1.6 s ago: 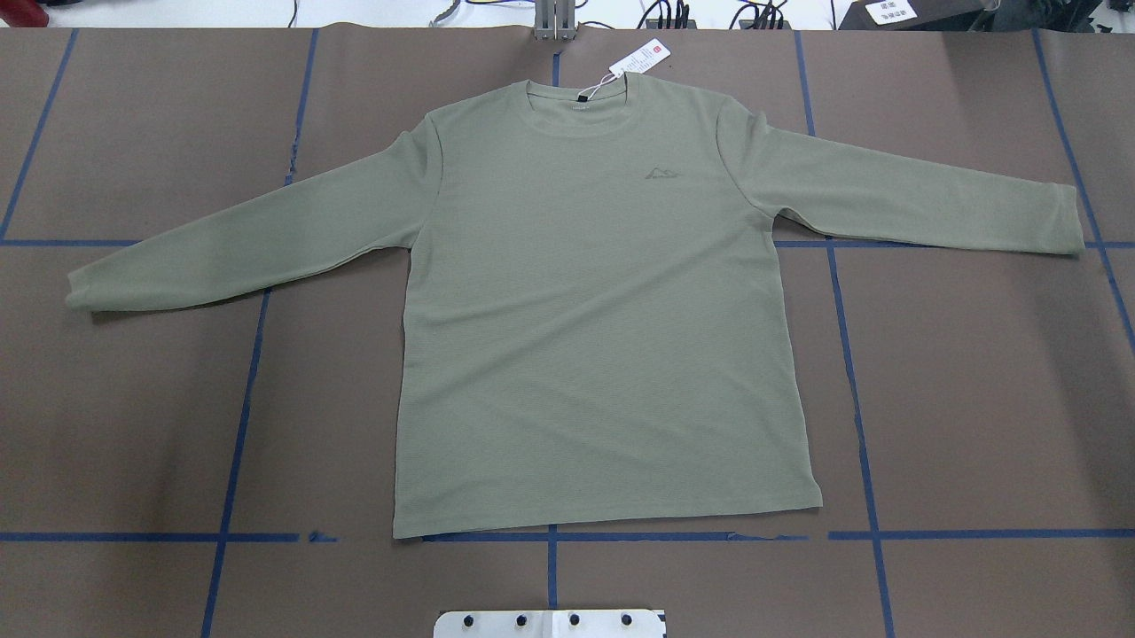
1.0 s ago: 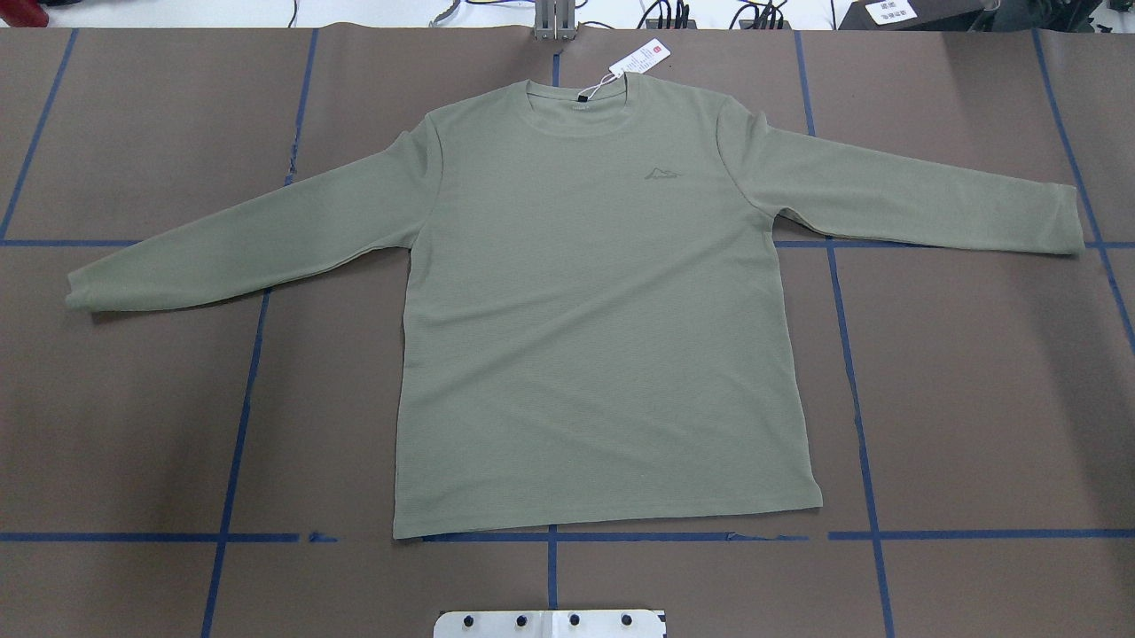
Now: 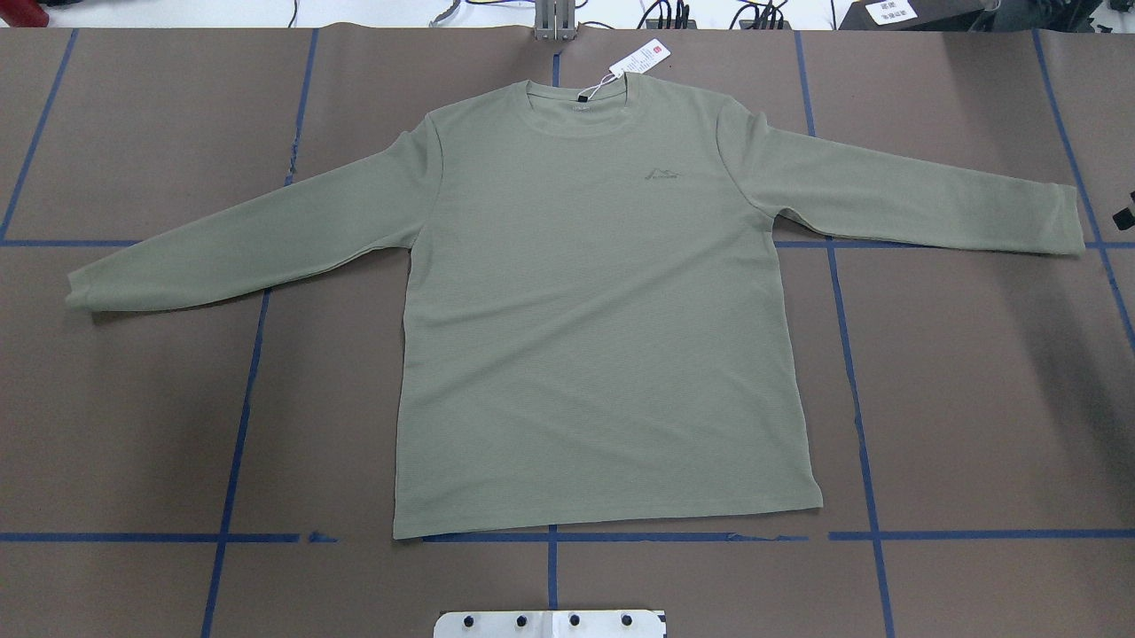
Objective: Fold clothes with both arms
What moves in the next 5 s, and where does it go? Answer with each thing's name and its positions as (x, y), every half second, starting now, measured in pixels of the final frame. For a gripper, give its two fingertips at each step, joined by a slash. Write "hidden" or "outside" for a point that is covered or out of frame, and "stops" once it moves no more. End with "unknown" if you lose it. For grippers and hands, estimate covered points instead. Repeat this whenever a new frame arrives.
olive green long-sleeve shirt: (587, 296) (587, 296) (587, 296) (587, 296) (587, 296) (587, 296) (587, 296) (586, 296) (577, 296) (565, 297) (552, 301)
robot's right gripper: (1128, 224)/outside (1079, 207)/(1133, 194) (1069, 225)/(1122, 212) (1060, 227)/(1112, 214) (1058, 232)/(1107, 220) (1061, 238)/(1110, 227) (1070, 237)/(1087, 233) (1070, 221)/(1071, 220) (1019, 177)/(1020, 177) (865, 145)/(866, 145) (675, 112)/(676, 112)

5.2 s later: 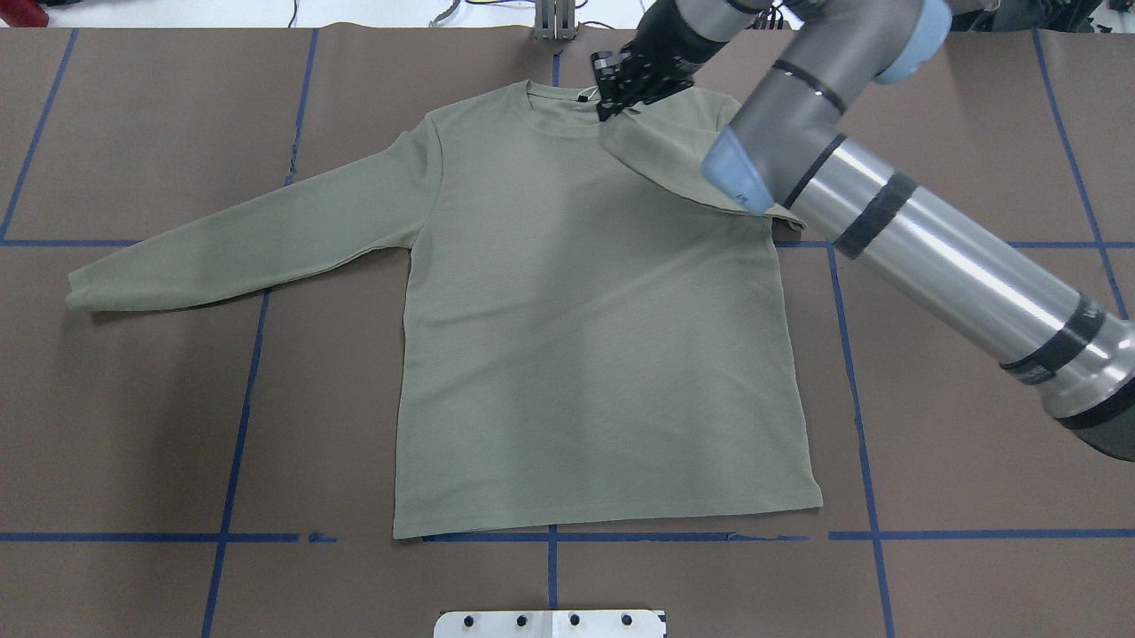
robot's left gripper: outside outside outside outside outside outside (20, 250)/(81, 241) (50, 275)/(111, 260) (51, 288)/(112, 273) (58, 291)/(111, 279) (76, 293)/(106, 285)
robot's right gripper: (593, 117)/(595, 117) (489, 185)/(491, 184) (447, 226)/(449, 226) (414, 248)/(422, 246) (373, 265)/(424, 254) (421, 243)/(490, 233) (575, 213)/(645, 206) (731, 193)/(799, 181) (763, 196)/(831, 183) stops

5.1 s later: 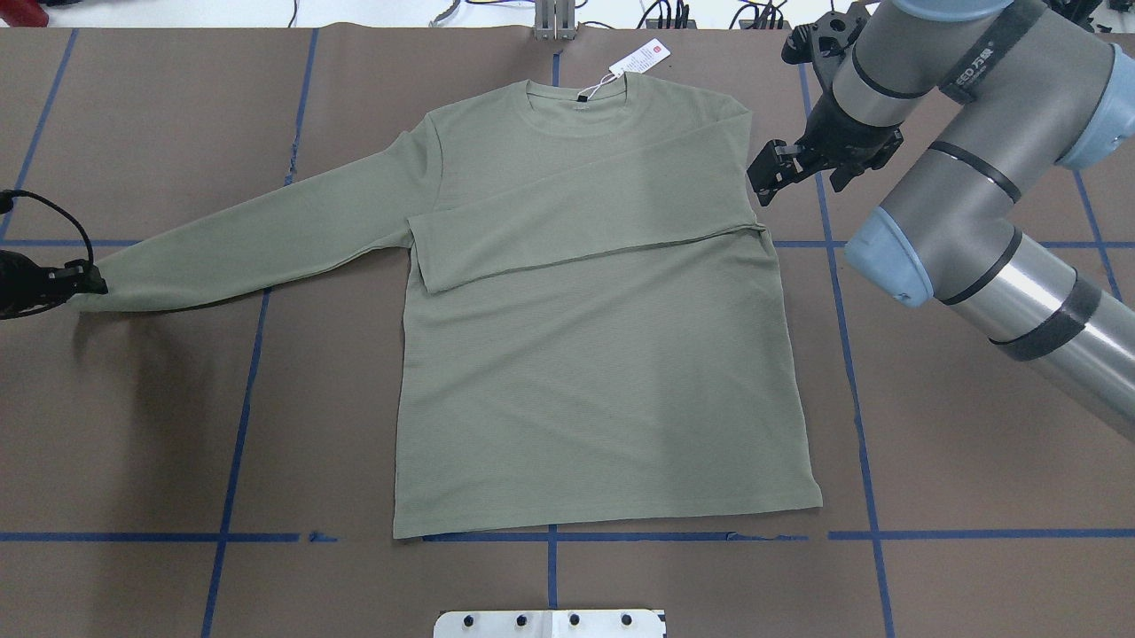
olive green long-sleeve shirt: (546, 303) (548, 303) (551, 303) (562, 304) (574, 306) (591, 309) stops
robot's left gripper: (76, 294)/(107, 285) (92, 290)/(99, 288) (106, 287)/(108, 286) (198, 227)/(200, 226) (306, 152)/(308, 151) (492, 93)/(494, 92) (649, 168)/(651, 167) (666, 194)/(667, 193) (725, 272)/(742, 258) (667, 271)/(725, 233) (529, 265)/(593, 239)
robot's right gripper: (765, 199)/(833, 185) (766, 200)/(834, 187) (779, 207)/(848, 193) (829, 231)/(899, 218) (880, 254)/(951, 241) (917, 268)/(987, 254) (927, 270)/(997, 257) (927, 271)/(997, 259) (922, 268)/(991, 256) (910, 261)/(979, 249) (830, 296)/(897, 293)

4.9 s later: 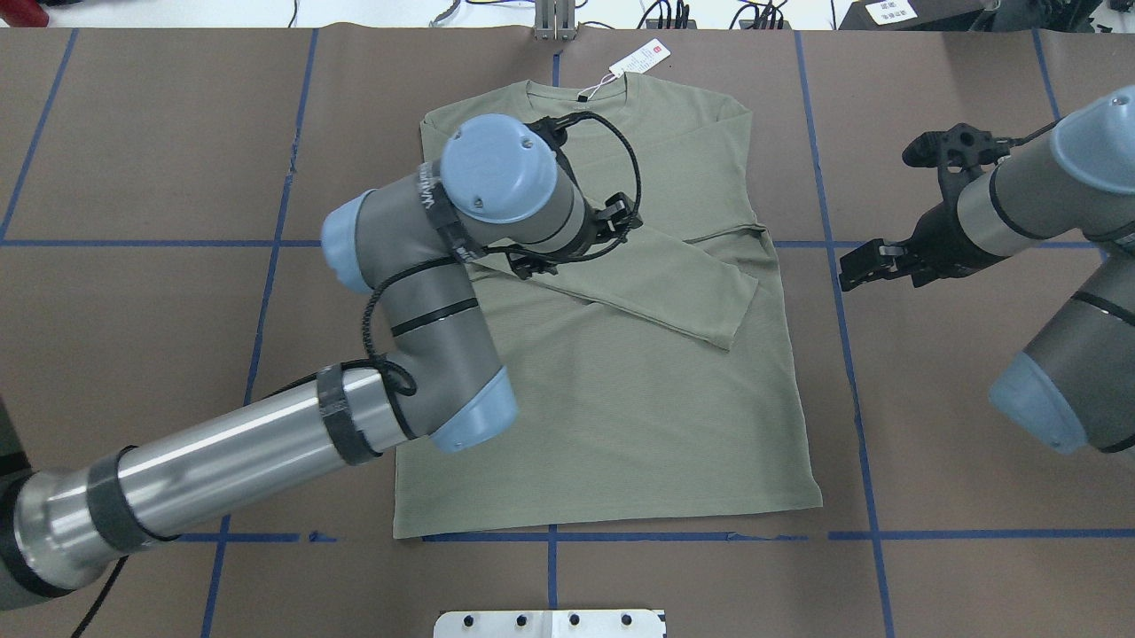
robot's left gripper: (555, 264)/(619, 236) (395, 284)/(466, 269) (362, 293)/(435, 278) (360, 292)/(434, 278) (358, 294)/(432, 279) (354, 295)/(428, 280) (349, 299)/(422, 284) (360, 396)/(431, 373) (378, 511)/(447, 486) (381, 521)/(440, 500) (394, 518)/(427, 506)
robot's right gripper: (847, 285)/(913, 280) (759, 394)/(829, 397) (783, 477)/(852, 478) (783, 495)/(852, 495) (782, 497)/(843, 497) (798, 498)/(820, 499) (805, 495)/(808, 495) (793, 493)/(796, 493) (787, 489)/(789, 489) stops

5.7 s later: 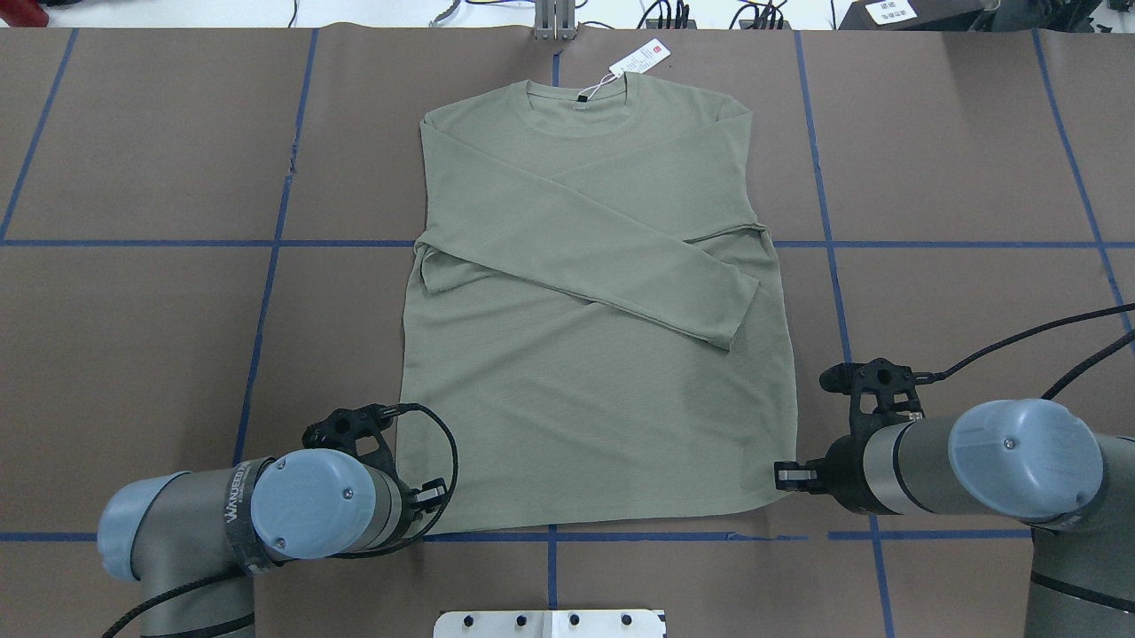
olive green long-sleeve shirt: (594, 312) (594, 312) (591, 321) (578, 393) (572, 416) (564, 335) (560, 311) (553, 296) (553, 289) (555, 285) (559, 279)
robot's left gripper: (391, 517)/(423, 506) (410, 513)/(411, 512) (385, 521)/(387, 520) (339, 607)/(340, 606) (326, 624)/(328, 624) (326, 457)/(328, 456) (310, 307)/(312, 307) (325, 235)/(327, 235) (339, 210)/(340, 210) (355, 199)/(356, 199) (363, 185)/(364, 185)
robot's right gripper: (789, 482)/(791, 482) (790, 479)/(793, 479) (798, 489)/(800, 490) (825, 559)/(828, 559) (834, 560)/(837, 560) (792, 410)/(795, 411) (749, 268)/(751, 269) (728, 205)/(730, 206) (742, 190)/(744, 191) (724, 172)/(726, 173) (733, 158)/(735, 159)

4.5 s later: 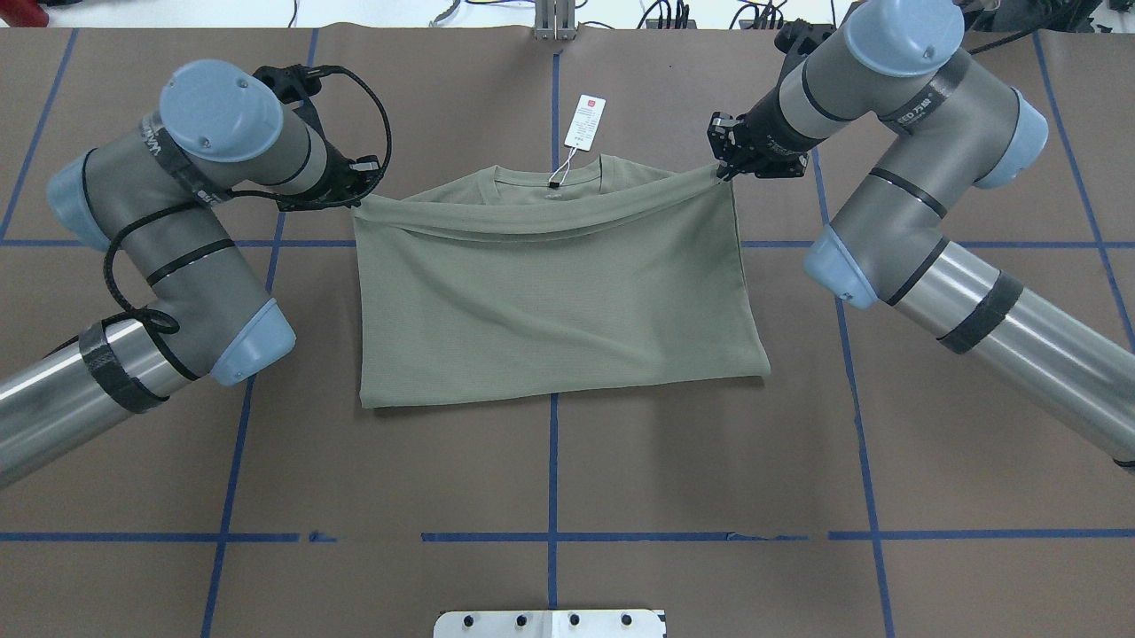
olive green long-sleeve shirt: (555, 285) (559, 279) (560, 277) (560, 278) (560, 278) (560, 278) (560, 278) (560, 278) (560, 278) (560, 280) (578, 292)
robot's left gripper: (355, 199)/(356, 198) (363, 185)/(364, 185) (363, 184)/(364, 184) (363, 183)/(371, 181) (335, 189)/(394, 170) (339, 185)/(400, 165) (342, 184)/(404, 164) (342, 184)/(405, 163) (344, 183)/(407, 162) (348, 181)/(410, 160) (354, 181)/(417, 159)
robot's right gripper: (724, 172)/(726, 173) (733, 158)/(735, 159) (730, 151)/(732, 152) (706, 165)/(708, 166) (694, 165)/(734, 179) (707, 245)/(767, 260) (729, 317)/(789, 328) (725, 337)/(783, 346) (746, 351)/(761, 353) (762, 358)/(763, 358) (801, 404)/(802, 404)

